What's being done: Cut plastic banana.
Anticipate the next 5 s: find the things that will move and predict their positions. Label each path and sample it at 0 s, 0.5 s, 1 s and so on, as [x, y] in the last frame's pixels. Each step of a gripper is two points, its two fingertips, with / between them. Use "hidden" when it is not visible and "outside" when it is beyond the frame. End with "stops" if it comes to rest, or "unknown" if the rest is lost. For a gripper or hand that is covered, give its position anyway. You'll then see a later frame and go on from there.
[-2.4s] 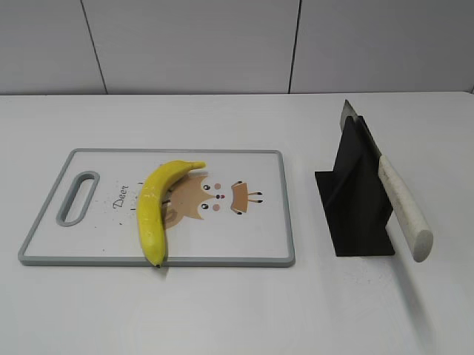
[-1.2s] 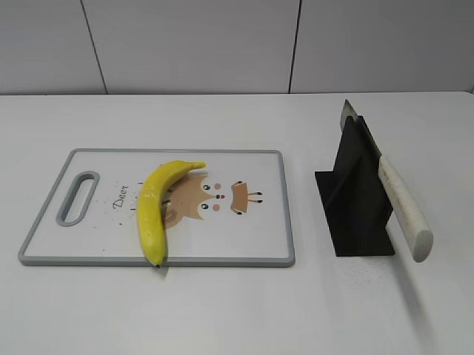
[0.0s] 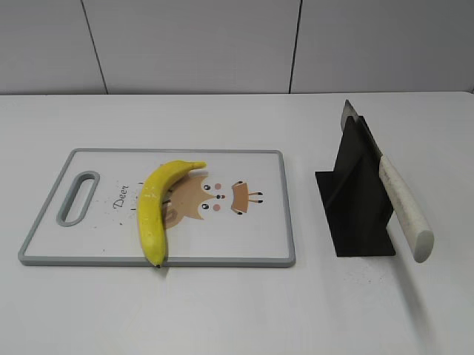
white-handled knife: [387, 177] [387, 177] [387, 177] [387, 177] [387, 177] [387, 177] [388, 179] [397, 165] [387, 118] [326, 83] [258, 106]
right gripper: outside outside outside [448, 211]/[466, 196] [387, 227]/[431, 216] [379, 233]/[429, 223] [391, 236]/[417, 228] [406, 217]/[430, 212] [404, 168]/[429, 161] [371, 131]/[392, 123] [330, 145]/[347, 135]

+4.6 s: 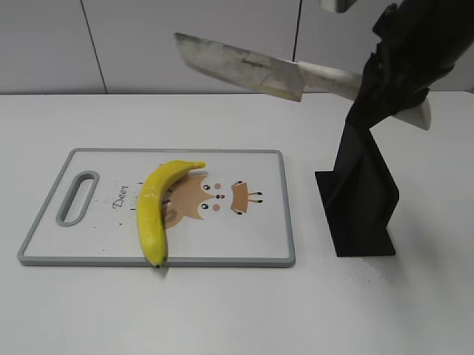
white-handled knife: [298, 80] [243, 116] [207, 124] [191, 137] [178, 148] [173, 148] [170, 148] [183, 157] [188, 169] [193, 181] [193, 185]
left gripper: outside outside outside outside [79, 163]/[83, 134] [89, 164]/[91, 145] [97, 165]/[96, 154] [111, 172]/[111, 164] [120, 183]/[120, 175] [127, 201]/[127, 192] [129, 208]/[129, 199]
right gripper: [355, 129]/[375, 120] [320, 151]/[336, 141] [287, 146]/[301, 135] [268, 152]/[280, 141] [253, 157]/[263, 146] [248, 159]/[259, 148] [244, 160]/[256, 149] [255, 174]/[266, 163] [258, 186]/[267, 175] [259, 201]/[268, 190] [259, 207]/[268, 196]

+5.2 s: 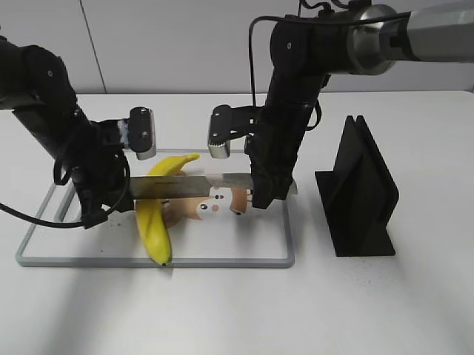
white-handled knife: [193, 186] [190, 179] [194, 154] [209, 115] [231, 47] [308, 43] [369, 87] [413, 129] [409, 157] [397, 172] [387, 174]
left gripper: [129, 209]/[129, 200] [123, 201]/[123, 188] [116, 174]/[116, 156] [101, 146]/[104, 138] outside outside outside outside outside outside outside
right gripper: [259, 208]/[267, 197] [256, 199]/[264, 188] [254, 172]/[263, 161] [257, 135]/[269, 125] [264, 81]/[281, 72] [326, 84]/[346, 77] [379, 130]/[402, 125] [417, 173]/[441, 170] [409, 201]/[433, 199] [396, 216]/[421, 213] [380, 217]/[415, 213]

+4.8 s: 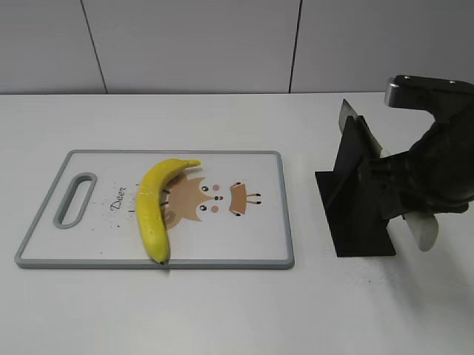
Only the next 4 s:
right gripper: [385, 217]/[412, 214] [370, 215]/[422, 212] [376, 168]/[415, 167] outside outside outside outside outside outside

